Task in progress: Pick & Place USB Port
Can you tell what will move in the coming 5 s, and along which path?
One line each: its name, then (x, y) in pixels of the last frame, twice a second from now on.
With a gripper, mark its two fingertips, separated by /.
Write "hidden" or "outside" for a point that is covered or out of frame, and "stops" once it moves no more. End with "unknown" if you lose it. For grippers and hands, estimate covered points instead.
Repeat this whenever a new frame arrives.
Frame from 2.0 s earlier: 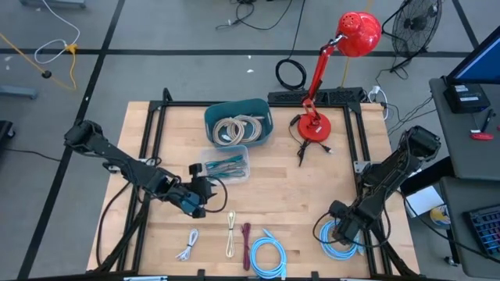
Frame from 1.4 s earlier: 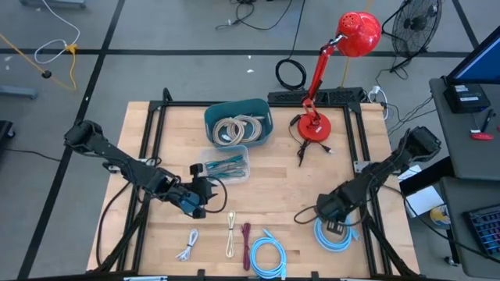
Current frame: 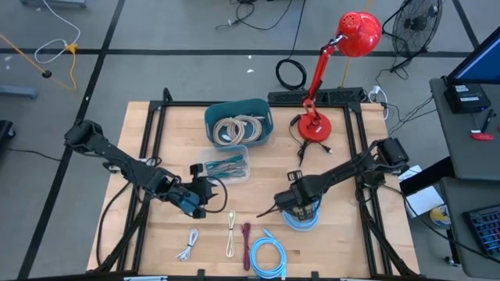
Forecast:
coiled blue cable: (302, 213) (301, 211) (299, 210) (300, 209) (302, 210) (305, 211) (287, 178) (263, 135) (249, 119) (251, 121) (253, 125)
robot's left gripper: (218, 186)/(218, 193) (218, 186)/(218, 193) (218, 186)/(218, 193) (218, 186)/(218, 194) (218, 186)/(218, 194) (218, 186)/(218, 194) (220, 188)/(220, 195) (221, 193)/(221, 200) (222, 195)/(222, 203) (219, 200)/(219, 208) (219, 200)/(219, 208)
robot's right gripper: (298, 193)/(297, 192) (297, 196)/(295, 187) (287, 194)/(290, 184) (307, 197)/(315, 188) (311, 199)/(317, 191) (311, 195)/(311, 193) (290, 170)/(290, 167) (267, 115)/(268, 113) (253, 104)/(254, 102) (252, 107)/(253, 105) (257, 106)/(257, 104)

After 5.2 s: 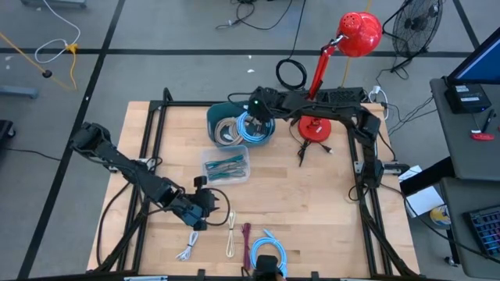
robot's right gripper: (258, 110)/(259, 108) (259, 116)/(260, 111) (250, 113)/(252, 105) (248, 158)/(249, 149) (273, 219)/(274, 210) (275, 238)/(278, 229) (260, 249)/(259, 239) outside/(252, 272) (271, 253)/(274, 244) (275, 253)/(281, 244) (284, 245)/(288, 239)

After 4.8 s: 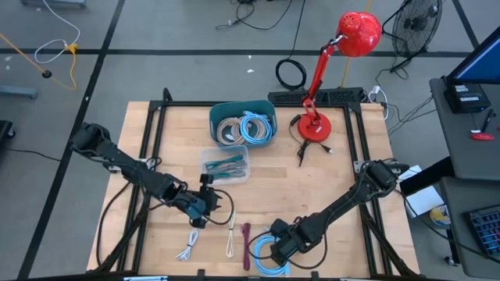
coiled blue cable: (271, 254) (275, 243) (262, 191) (245, 148) (236, 126) (237, 131) stops
robot's left gripper: (223, 198)/(221, 206) (222, 198)/(221, 206) (220, 203)/(219, 211) (215, 211)/(215, 218) (210, 217)/(210, 225) stops
robot's right gripper: (282, 248)/(288, 240) (282, 233)/(282, 232) (267, 174)/(268, 173) (254, 116)/(255, 115) (239, 116)/(240, 115) (236, 117)/(237, 115) (237, 116)/(237, 114) (237, 109)/(238, 108) (237, 117)/(237, 115) (229, 119)/(230, 111) (227, 127)/(229, 117)

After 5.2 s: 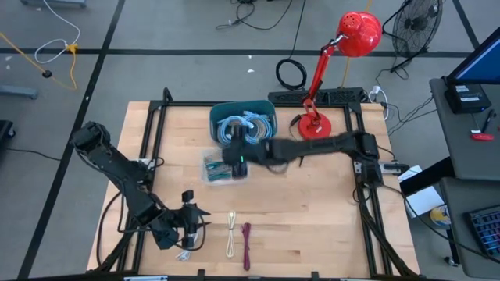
robot's left gripper: (211, 215)/(211, 223) (216, 209)/(216, 217) (193, 216)/(193, 223) (186, 252)/(188, 258) (193, 242)/(196, 249) (181, 241)/(185, 247) (181, 243)/(186, 249) (183, 245)/(186, 250) (189, 199)/(189, 199) (221, 157)/(222, 157) (227, 172)/(227, 173)
robot's right gripper: (226, 151)/(227, 141) (243, 214)/(242, 204) (255, 210)/(258, 201) (256, 202)/(259, 194) (254, 205)/(257, 197) (257, 211)/(258, 203) (257, 212)/(259, 204) (258, 215)/(260, 207) (258, 216)/(260, 208) (259, 220)/(261, 211) (261, 222)/(263, 214)

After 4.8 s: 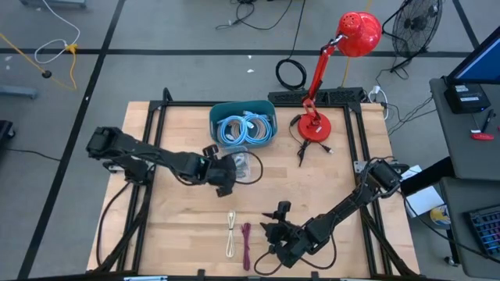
robot's left gripper: (229, 167)/(229, 167) (227, 178)/(227, 179) (226, 178)/(227, 180) (226, 175)/(227, 182) (228, 193)/(229, 199) (221, 239)/(220, 247) (220, 279)/outside (230, 240)/(232, 247) (229, 229)/(233, 233) stops
robot's right gripper: (261, 222)/(262, 214) (260, 222)/(263, 214) (261, 223)/(263, 214) (261, 223)/(263, 214) (261, 223)/(263, 214) (261, 223)/(263, 215) (260, 224)/(262, 215) (262, 222)/(264, 214) (272, 213)/(276, 206) stops

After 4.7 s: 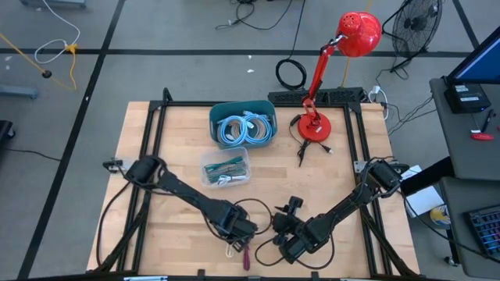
cream USB cable: (230, 234) hidden hidden hidden hidden (225, 167) (224, 169) (224, 169) (223, 169) (222, 169) hidden
robot's left gripper: (226, 231)/(230, 236) (231, 230)/(235, 235) (230, 234)/(230, 235) (213, 201)/(213, 201) (217, 155)/(217, 155) (219, 160)/(219, 160) (221, 166)/(221, 166) (221, 165)/(221, 165) (218, 169)/(218, 169) (218, 164)/(219, 170) (223, 162)/(226, 170)

